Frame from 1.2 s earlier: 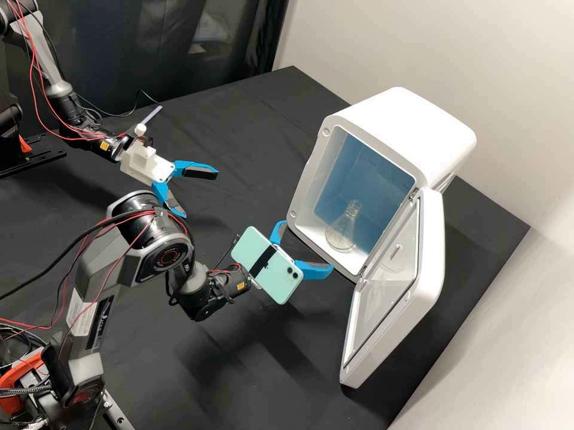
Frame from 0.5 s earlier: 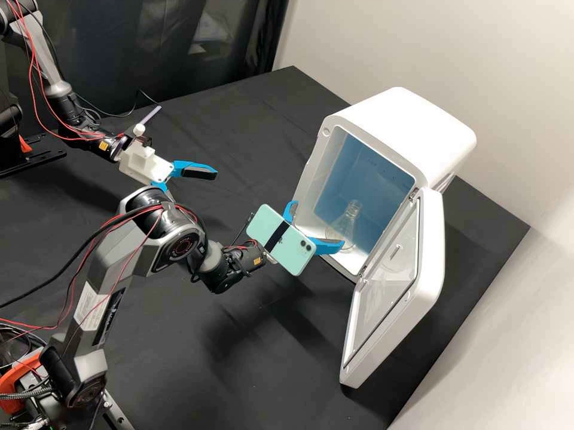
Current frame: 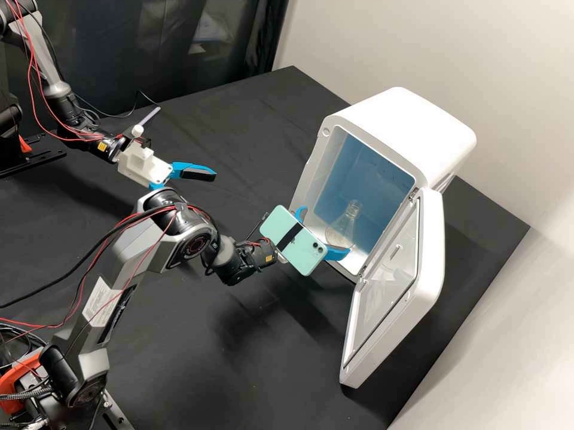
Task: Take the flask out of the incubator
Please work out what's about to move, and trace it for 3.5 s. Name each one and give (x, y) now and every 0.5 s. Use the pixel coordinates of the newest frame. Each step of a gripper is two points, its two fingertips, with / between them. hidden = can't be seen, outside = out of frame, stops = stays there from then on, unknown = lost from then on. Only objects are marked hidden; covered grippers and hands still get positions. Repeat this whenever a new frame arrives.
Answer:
right gripper: (306, 208)/(350, 251) (317, 207)/(360, 253) (325, 202)/(365, 249) (332, 197)/(370, 245) (336, 199)/(369, 240) (341, 203)/(366, 235) (344, 208)/(362, 230) (345, 211)/(360, 228)

